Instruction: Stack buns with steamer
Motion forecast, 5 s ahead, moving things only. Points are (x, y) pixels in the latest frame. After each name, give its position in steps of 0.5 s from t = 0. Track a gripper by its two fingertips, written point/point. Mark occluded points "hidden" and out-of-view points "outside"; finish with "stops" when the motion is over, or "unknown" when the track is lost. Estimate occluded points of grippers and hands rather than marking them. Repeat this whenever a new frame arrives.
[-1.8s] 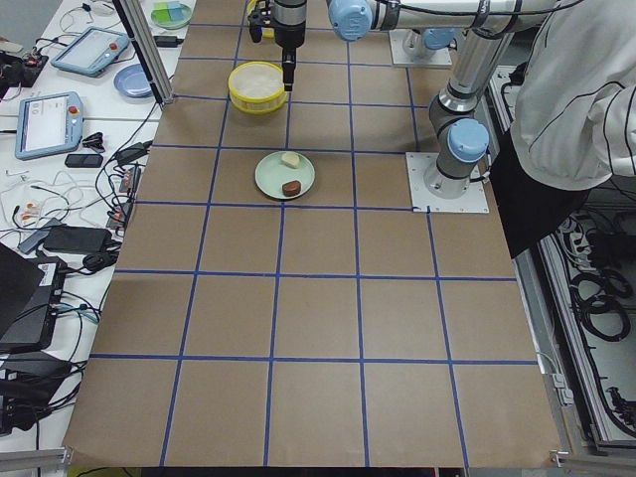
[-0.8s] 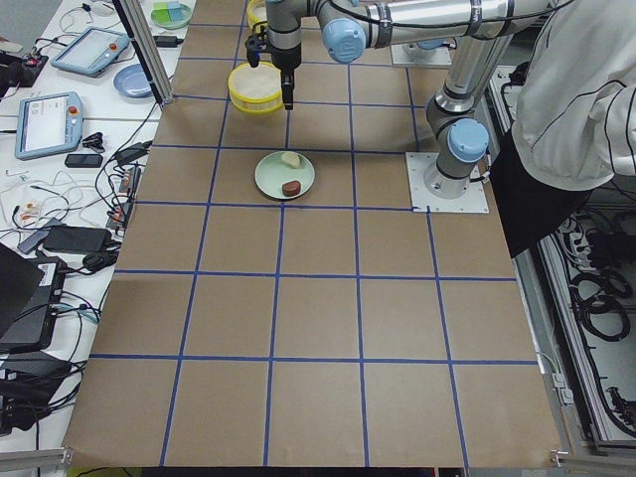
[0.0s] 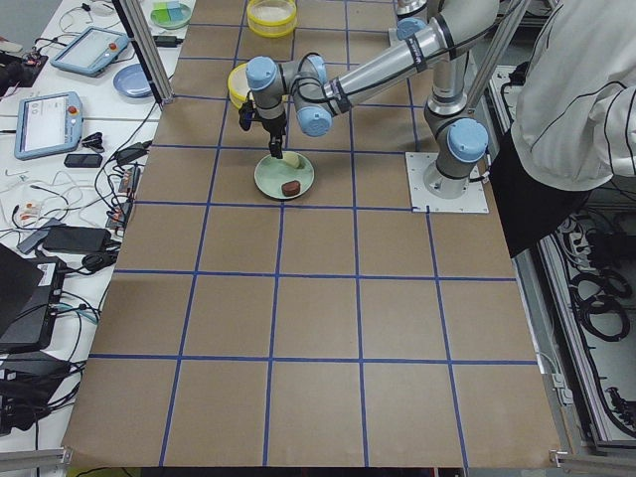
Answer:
pale cream bun: (290, 159) (290, 159) (282, 147) (270, 127) (257, 107) (250, 93) (247, 84) (244, 81) (242, 80) hidden hidden
robot's left gripper: (281, 158)/(284, 136) (284, 168)/(286, 147) (289, 168)/(289, 154) (282, 158)/(282, 155) (256, 121)/(256, 119) (245, 84)/(244, 82) (250, 85)/(249, 83) (257, 93)/(249, 76) (249, 97)/(241, 75) (255, 135)/(248, 115) (274, 175)/(266, 157)
robot's right gripper: outside (271, 3)/outside (272, 7)/outside (272, 8)/(271, 5) (272, 6)/(271, 4) outside outside (272, 0)/outside stops

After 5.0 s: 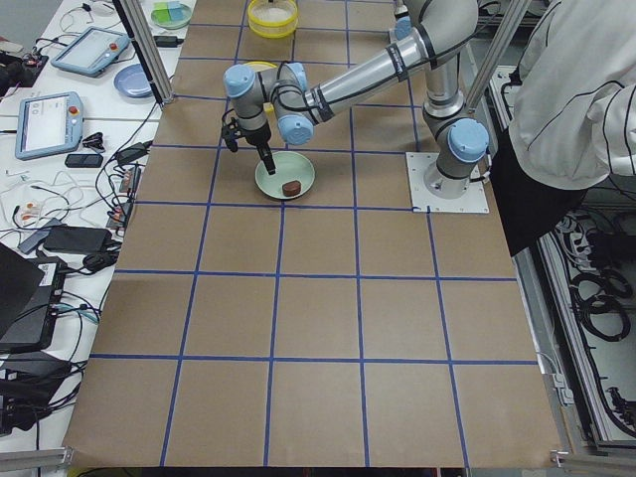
brown bun: (291, 188) (291, 188) (291, 188) (291, 188) (289, 186) (284, 182) (277, 177) (273, 167) (270, 158) (268, 151) (266, 147)
yellow steamer tier: (271, 17) (273, 15) (273, 11) (263, 25) (257, 39) (256, 54) (254, 66) (255, 70) (255, 74) stops
robot's left gripper: (274, 175)/(266, 157) (285, 190)/(276, 173) (286, 193)/(278, 176) (289, 193)/(281, 178) (289, 194)/(282, 180) (285, 189)/(283, 186) (271, 181)/(270, 178) (263, 167)/(262, 165) (262, 159)/(261, 158) (262, 155)/(261, 154) (262, 154)/(261, 152)
robot's right gripper: (272, 4)/(271, 2) (273, 3)/(272, 2) outside (264, 2)/(264, 1) (264, 25)/(264, 24) (263, 43)/(263, 42) (264, 50)/(265, 49) (265, 53)/(265, 51) stops

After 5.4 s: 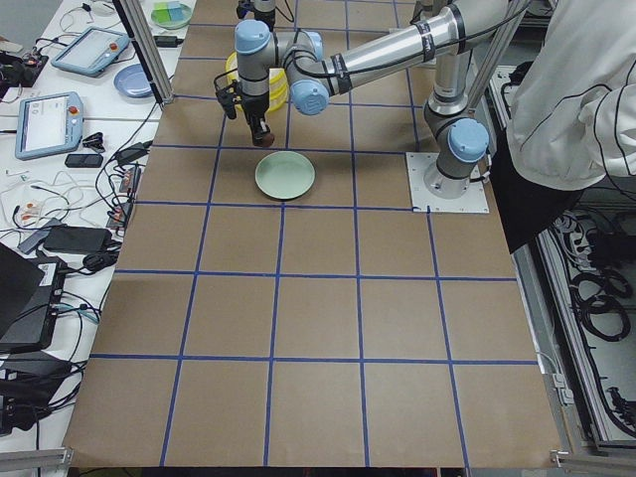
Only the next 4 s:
brown bun: (263, 139) (262, 123) (260, 106) (255, 80) (255, 61) (255, 68) (254, 75) stops
robot's left gripper: (258, 143)/(257, 142) (254, 126)/(253, 125) (253, 111)/(252, 109) (249, 83)/(247, 81) (250, 65)/(248, 63) (255, 74)/(248, 61) (256, 81)/(247, 60) (255, 92)/(252, 71) (275, 96)/(274, 75)
robot's right gripper: (267, 56)/(268, 55) (266, 60)/(270, 53) (263, 53)/(270, 39) (278, 21)/(280, 9) outside outside stops

